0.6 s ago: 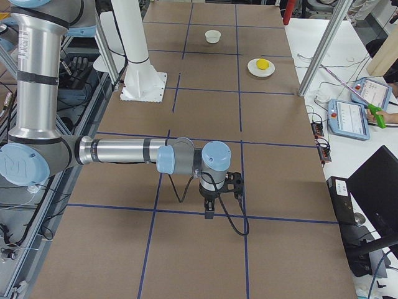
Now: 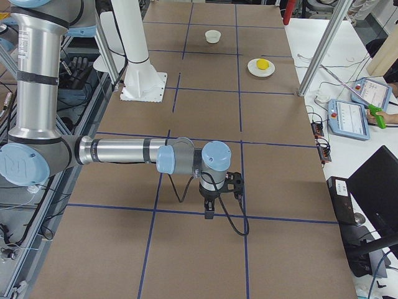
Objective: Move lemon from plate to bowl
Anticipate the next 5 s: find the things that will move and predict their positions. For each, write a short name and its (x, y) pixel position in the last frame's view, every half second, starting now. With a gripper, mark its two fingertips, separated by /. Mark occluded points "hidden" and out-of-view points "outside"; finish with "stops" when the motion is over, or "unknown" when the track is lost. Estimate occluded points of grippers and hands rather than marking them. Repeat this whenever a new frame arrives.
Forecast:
yellow lemon: (262, 64) (262, 64) (262, 64) (262, 64) (262, 64) (262, 64) (262, 58) (261, 52) (258, 45) (236, 29) (223, 27)
right gripper: outside outside outside (255, 42)/(255, 39) (258, 52)/(258, 48) (262, 63)/(262, 59) (261, 59)/(261, 55) (261, 54)/(261, 50) (258, 48)/(258, 43) (236, 33)/(236, 28) (224, 30)/(223, 25)

